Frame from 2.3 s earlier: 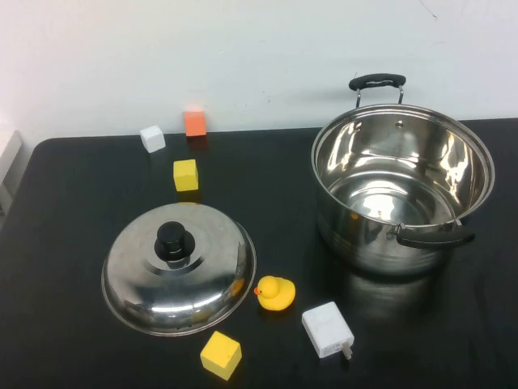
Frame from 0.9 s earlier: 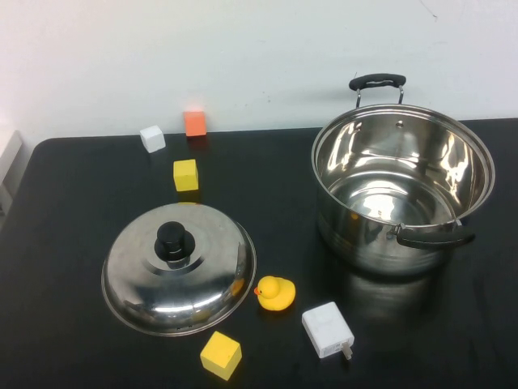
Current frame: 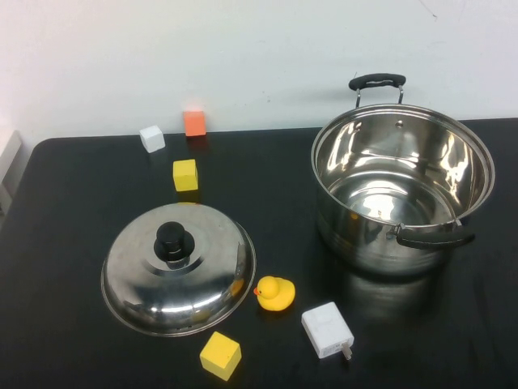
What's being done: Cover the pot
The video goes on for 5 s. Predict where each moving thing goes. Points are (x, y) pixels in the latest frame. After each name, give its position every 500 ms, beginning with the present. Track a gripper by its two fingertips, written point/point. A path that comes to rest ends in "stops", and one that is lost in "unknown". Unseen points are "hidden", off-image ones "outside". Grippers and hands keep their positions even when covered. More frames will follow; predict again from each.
steel lid with black knob: (178, 268) (178, 268) (178, 268) (178, 268) (179, 268) (188, 265) (243, 142) (338, 135) (420, 140) (403, 159) (401, 167)
robot's left gripper: outside outside (118, 189)/(137, 195) (136, 215)/(166, 225) (162, 232)/(191, 242) (174, 226)/(194, 230) (233, 82)/(254, 95) (365, 80)/(387, 92) (417, 88)/(439, 99) (409, 113)/(431, 123) (412, 114)/(433, 127)

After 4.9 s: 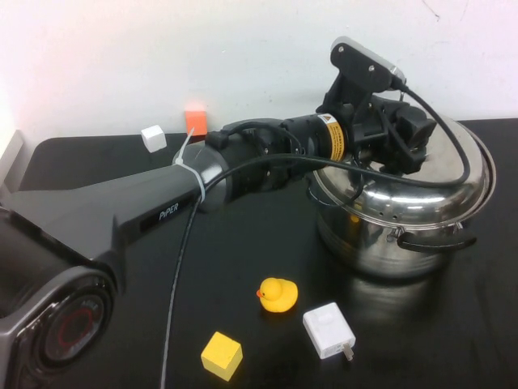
steel lid with black knob: (400, 167) (407, 165) (413, 163) (412, 158) (410, 156) (405, 175) stops
steel pot with black handles: (401, 188) (405, 191) (408, 193) (408, 193) (407, 194) (402, 199) stops
robot's left gripper: (411, 114)/(432, 126) (424, 111)/(444, 125) (424, 112)/(445, 125) (424, 105)/(444, 118) (416, 107)/(436, 119) (412, 124)/(432, 137) (407, 125)/(436, 143) (389, 37)/(427, 61) outside outside (75, 131)/(75, 131)

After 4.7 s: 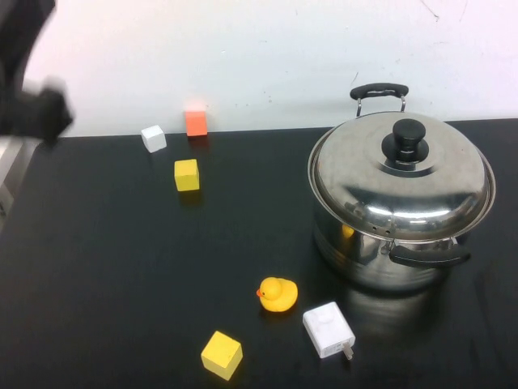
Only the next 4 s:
robot's left gripper: (46, 3)/(46, 3) (99, 196)/(99, 196) (3, 187)/(4, 187) outside outside outside outside stops

